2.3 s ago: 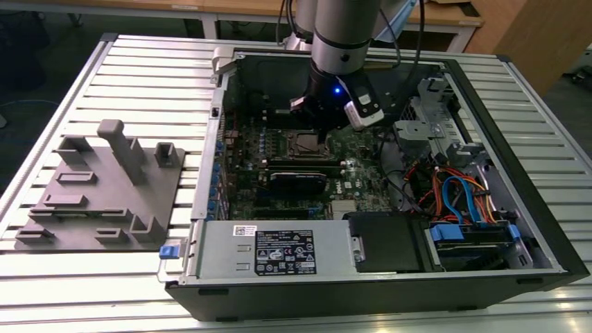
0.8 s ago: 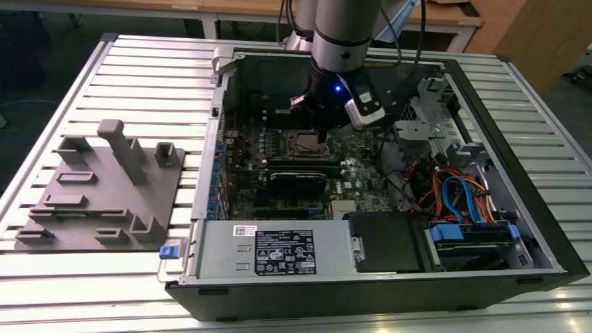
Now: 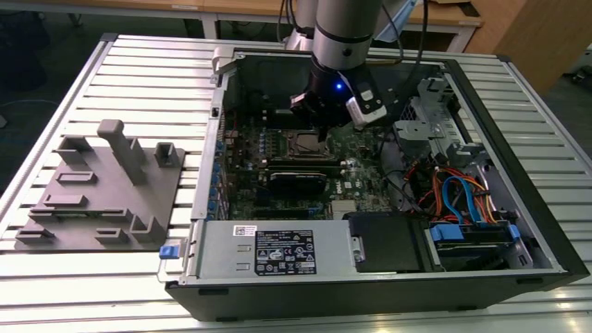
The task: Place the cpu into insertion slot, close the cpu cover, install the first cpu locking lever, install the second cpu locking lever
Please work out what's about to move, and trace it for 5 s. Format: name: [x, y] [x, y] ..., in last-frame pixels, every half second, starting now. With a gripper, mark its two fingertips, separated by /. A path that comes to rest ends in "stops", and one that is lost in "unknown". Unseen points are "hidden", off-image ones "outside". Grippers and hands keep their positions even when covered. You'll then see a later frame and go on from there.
gripper: [320, 144]/[320, 144] [320, 146]/[320, 146] [321, 148]/[321, 148] [321, 148]/[321, 148] [321, 148]/[321, 148] [321, 149]/[321, 149] [320, 152]/[320, 152] [317, 152]/[317, 152] [315, 153]/[315, 153] [309, 155]/[309, 155] [304, 157]/[304, 157]

